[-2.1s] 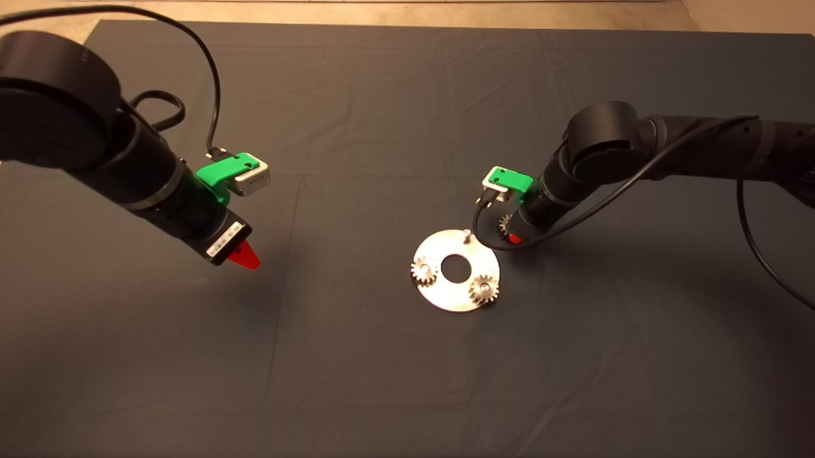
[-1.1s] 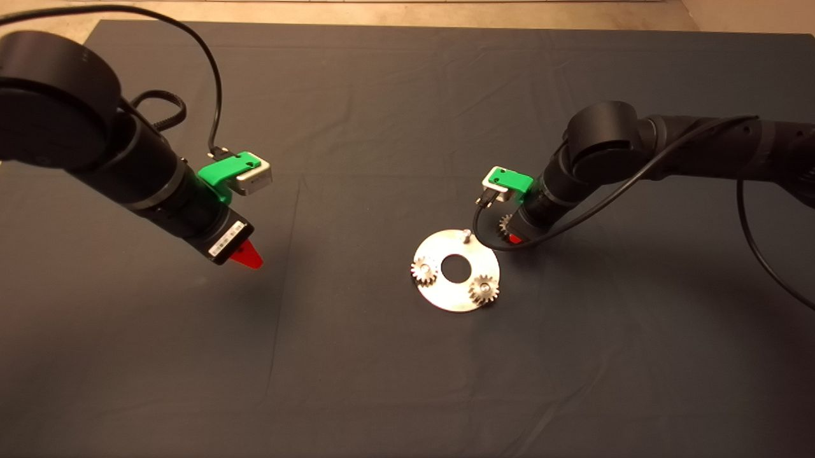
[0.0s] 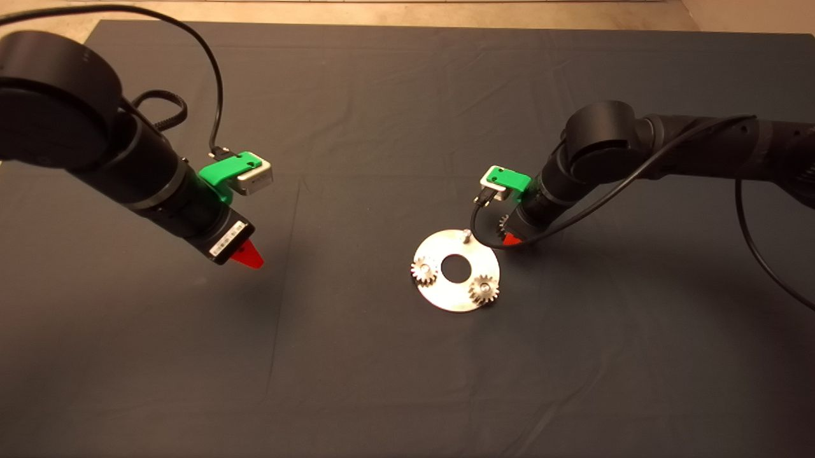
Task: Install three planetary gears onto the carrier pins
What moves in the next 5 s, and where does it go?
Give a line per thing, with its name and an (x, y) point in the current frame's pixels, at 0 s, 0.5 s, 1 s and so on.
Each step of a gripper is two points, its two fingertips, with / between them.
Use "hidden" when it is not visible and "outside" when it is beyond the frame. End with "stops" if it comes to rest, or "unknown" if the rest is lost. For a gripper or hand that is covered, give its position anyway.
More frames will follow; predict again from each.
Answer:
small silver gear: (512, 226) (512, 226) (512, 226) (512, 226) (512, 226) (514, 222) (504, 219) (489, 217) (483, 226) (479, 228) (474, 229)
robot's right gripper: (507, 242)/(522, 221) (505, 238)/(521, 217) (502, 236)/(516, 219) (504, 235)/(515, 220) (504, 235)/(514, 221) (506, 233)/(516, 221) (505, 207)/(515, 195) (484, 220)/(494, 207) (479, 232)/(488, 218) (479, 233)/(488, 220) (468, 235)/(478, 221)

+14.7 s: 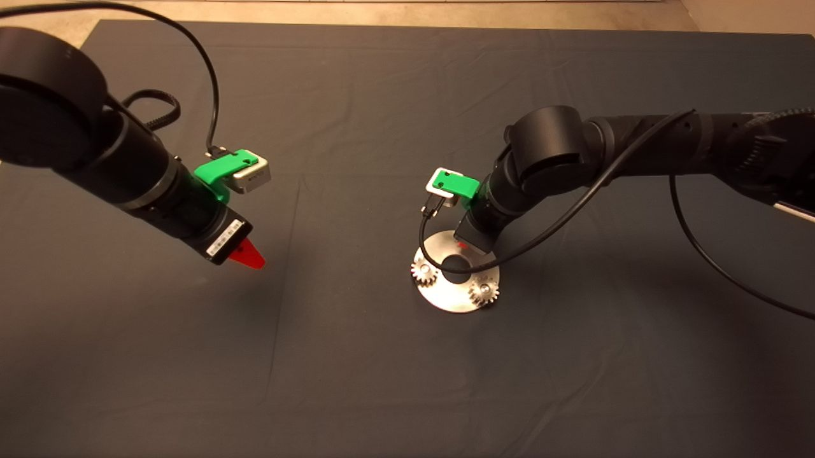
robot's left gripper: (230, 243)/(258, 261) (230, 244)/(258, 262) (230, 244)/(258, 262) (230, 244)/(258, 262) (230, 244)/(258, 261) (232, 243)/(260, 260) (237, 243)/(264, 261) (254, 271)/(280, 295) (261, 335)/(289, 366) (264, 365)/(292, 398) (271, 397)/(299, 432)
robot's right gripper: (464, 242)/(472, 227) (464, 243)/(472, 228) (465, 242)/(474, 227) (465, 243)/(474, 227) (467, 251)/(480, 229) (468, 249)/(485, 220) (500, 263)/(518, 229) (526, 335)/(546, 291) (559, 379)/(583, 328) (573, 417)/(597, 365) outside/(619, 416)

